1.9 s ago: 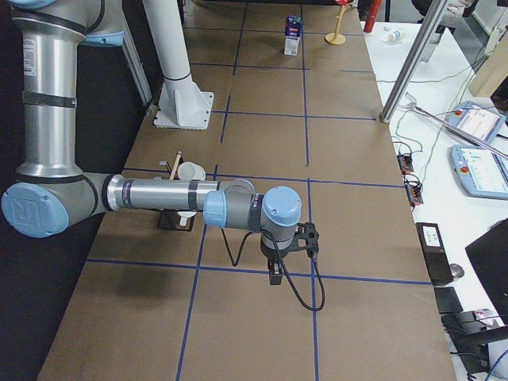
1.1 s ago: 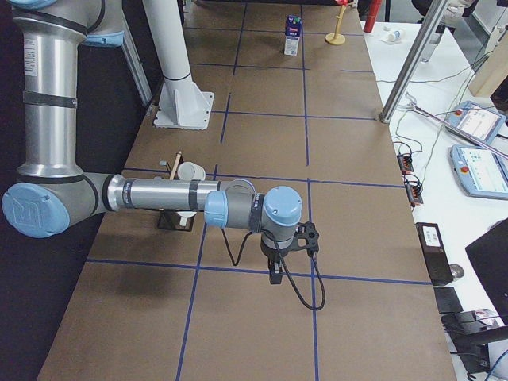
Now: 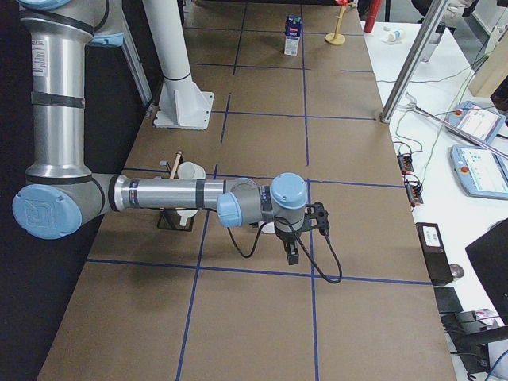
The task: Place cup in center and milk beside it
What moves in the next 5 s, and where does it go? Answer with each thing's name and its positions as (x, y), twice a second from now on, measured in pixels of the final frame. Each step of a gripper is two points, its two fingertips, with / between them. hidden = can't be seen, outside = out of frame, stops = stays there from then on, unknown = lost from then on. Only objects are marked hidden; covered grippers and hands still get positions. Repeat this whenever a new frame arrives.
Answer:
white cup with dark handle: (269, 221) (269, 221) (269, 221) (269, 221) (269, 220) (269, 217) (272, 202) (283, 162) (288, 137) (288, 125) (288, 114)
robot's right gripper: (285, 234)/(291, 260) (287, 210)/(292, 233) (278, 209)/(282, 231) (270, 216)/(274, 237) (269, 219)/(272, 235) (270, 226)/(271, 227) (274, 208)/(274, 209) (289, 166)/(289, 167) (290, 132)/(290, 133) (289, 119)/(289, 120) (287, 119)/(287, 120)

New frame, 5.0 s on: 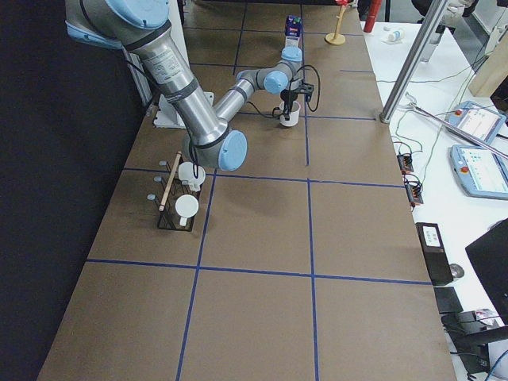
robot's left gripper: outside/(275, 5) outside/(275, 5) outside/(275, 5) outside/(275, 5) outside/(275, 5) outside/(276, 5) outside/(280, 5) outside/(285, 4) outside/(289, 4) (302, 7)/(299, 13) (301, 17)/(300, 24)
robot's right gripper: (287, 119)/(287, 120) (289, 118)/(288, 119) (290, 118)/(290, 118) (290, 119)/(290, 121) (293, 107)/(291, 118) (300, 97)/(298, 110) (316, 117)/(320, 132) (322, 155)/(331, 175) (302, 199)/(312, 223) (296, 207)/(305, 231) (296, 208)/(305, 232)

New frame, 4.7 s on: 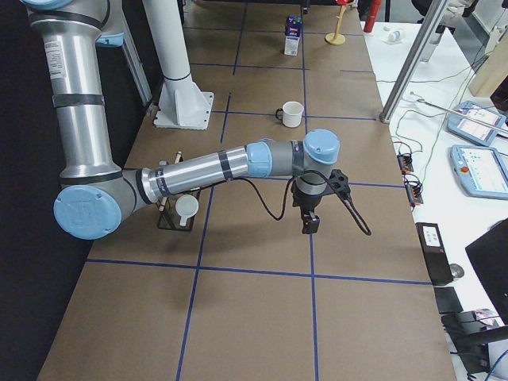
blue and white milk carton: (292, 36) (292, 36) (292, 36) (292, 36) (292, 36) (292, 36) (293, 34) (293, 44) (296, 62) (296, 80) (294, 89)
robot's left gripper: (303, 14)/(301, 20) (298, 18)/(297, 24) (294, 19)/(293, 26) (291, 23)/(290, 30) (290, 28)/(288, 34) (290, 30)/(289, 33) (292, 23)/(291, 27) (293, 30)/(293, 34) (294, 52)/(295, 56) (295, 75)/(296, 79) (292, 82)/(292, 87)

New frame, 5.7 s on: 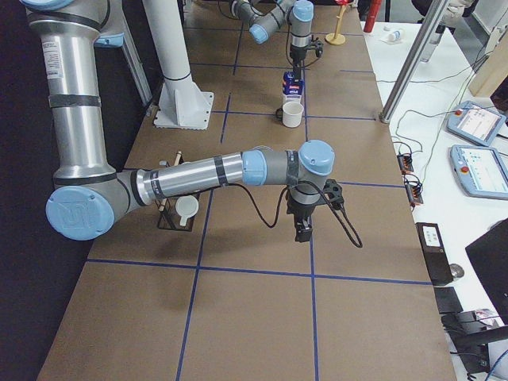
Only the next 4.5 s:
robot's left gripper: (292, 78)/(292, 89) (295, 61)/(295, 71) (299, 33)/(294, 41) (294, 13)/(291, 20) (286, 6)/(283, 12) (279, 5)/(276, 11) stops
robot's right gripper: (290, 214)/(298, 239) (290, 214)/(298, 239) (289, 217)/(296, 242) (285, 224)/(292, 250) stops

